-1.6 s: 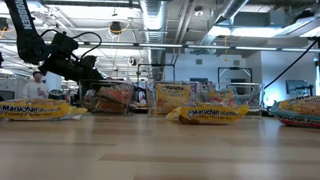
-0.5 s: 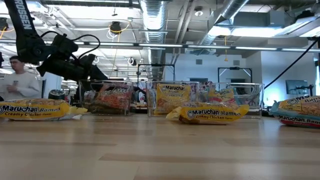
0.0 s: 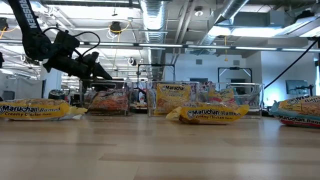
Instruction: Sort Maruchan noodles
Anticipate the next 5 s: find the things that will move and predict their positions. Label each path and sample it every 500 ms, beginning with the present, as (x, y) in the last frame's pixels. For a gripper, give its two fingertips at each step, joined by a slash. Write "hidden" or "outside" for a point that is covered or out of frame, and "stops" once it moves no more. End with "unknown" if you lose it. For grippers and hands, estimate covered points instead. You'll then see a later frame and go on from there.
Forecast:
robot's left gripper: (110, 83)/(112, 78) (119, 67)/(119, 62) (134, 33)/(133, 26) outside outside outside outside outside outside outside outside
robot's right gripper: outside outside outside/(196, 0) (221, 5)/(219, 18) (248, 3)/(241, 18) (279, 19)/(266, 33) (316, 46)/(302, 54) outside outside (314, 96)/(312, 100) (319, 107)/(319, 111)

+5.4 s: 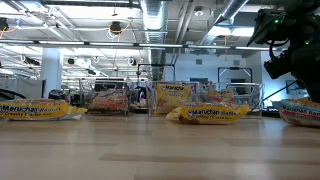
teal and red ramen packet: (306, 112) (302, 104) (294, 74) (272, 58) (242, 51) (223, 55) (222, 71) (226, 85) (227, 92) (228, 98) (228, 99)
robot's left gripper: outside outside outside outside (152, 3)/outside (149, 15)/(150, 7) (142, 27)/(144, 21) (141, 30)/(143, 23) stops
robot's right gripper: outside (312, 94)/(312, 95) (306, 67)/(306, 67) (272, 44)/(272, 44) (245, 45)/(245, 45) (226, 50)/(226, 50) (224, 67)/(224, 67) (226, 79)/(226, 79) (225, 89)/(225, 89) (227, 93)/(227, 93) (229, 94)/(228, 92)

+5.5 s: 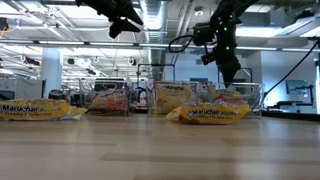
robot's left gripper: (140, 30)/(142, 24) (139, 26)/(140, 20) (122, 13)/(123, 6) (91, 14)/(91, 5) (64, 16)/(63, 7) (41, 38)/(39, 32) (17, 57)/(14, 52) (38, 73)/(35, 68) (47, 87)/(47, 82) (57, 90)/(58, 87) (58, 90)/(59, 86)
robot's right gripper: (227, 88)/(227, 86) (226, 70)/(227, 69) (232, 62)/(232, 60) (242, 54)/(242, 55) (253, 38)/(251, 41) (264, 28)/(259, 32) (268, 24)/(263, 28) (264, 21)/(260, 27) (261, 21)/(257, 26) stops

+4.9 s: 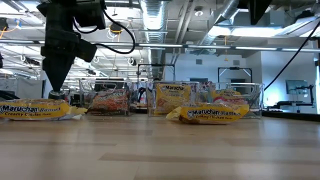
yellow creamy chicken ramen packet: (38, 109) (38, 109) (39, 109) (40, 109) (47, 106) (64, 98) (67, 105) (70, 112) stops
robot's left gripper: (59, 90)/(60, 87) (54, 89)/(53, 86) (46, 103)/(42, 103) (49, 109)/(47, 112) (45, 110)/(45, 110) (69, 86)/(69, 86) (84, 69)/(84, 69) (82, 71)/(82, 70) (90, 77)/(88, 69) (86, 90)/(86, 82) (79, 102)/(78, 96)
robot's right gripper: (259, 20)/(255, 26) (259, 20)/(254, 26) (256, 19)/(252, 25) (255, 19)/(251, 25) (254, 19)/(250, 24) (250, 21)/(247, 27) (243, 21)/(241, 27) (240, 24)/(238, 30) stops

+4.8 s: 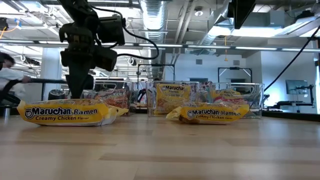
yellow creamy chicken ramen packet: (70, 112) (70, 112) (70, 112) (69, 112) (66, 112) (71, 110) (90, 103) (94, 101) (99, 99) (109, 96) (106, 98)
robot's left gripper: (78, 96)/(77, 89) (80, 103)/(79, 98) (81, 104)/(79, 98) (80, 115)/(79, 108) (75, 117)/(75, 112) (73, 111)/(73, 111) (104, 82)/(104, 82) (101, 74)/(101, 74) (104, 69)/(104, 69) (115, 65)/(115, 65) (114, 67)/(114, 67)
robot's right gripper: (240, 24)/(238, 30) (240, 24)/(238, 30) (239, 24)/(238, 30) (239, 24)/(237, 30) (239, 24)/(237, 30) (238, 23)/(237, 29) (250, 6)/(247, 16) outside outside (230, 20)/(225, 37) (192, 36)/(191, 52)

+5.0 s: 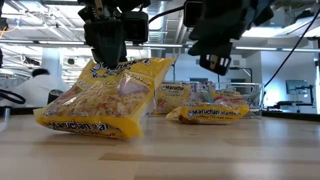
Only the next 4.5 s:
yellow creamy chicken ramen packet: (106, 98) (110, 98) (112, 98) (116, 98) (118, 98) (117, 100) (126, 105) (148, 100) (156, 79) (165, 57)
robot's left gripper: (114, 67)/(114, 67) (118, 67)/(118, 67) (121, 65)/(121, 65) (123, 64)/(123, 64) (128, 63)/(128, 63) (132, 61)/(132, 61) (146, 56)/(146, 45) (150, 34)/(150, 26) (142, 3)/outside outside
robot's right gripper: (192, 36)/(191, 52) (173, 47)/(175, 66) (168, 45)/(172, 72) (158, 47)/(163, 77) (156, 63)/(161, 83) (159, 71)/(160, 72) (168, 74)/(168, 75) (183, 71)/(183, 72) (180, 43)/(180, 44) (185, 40)/(185, 40)

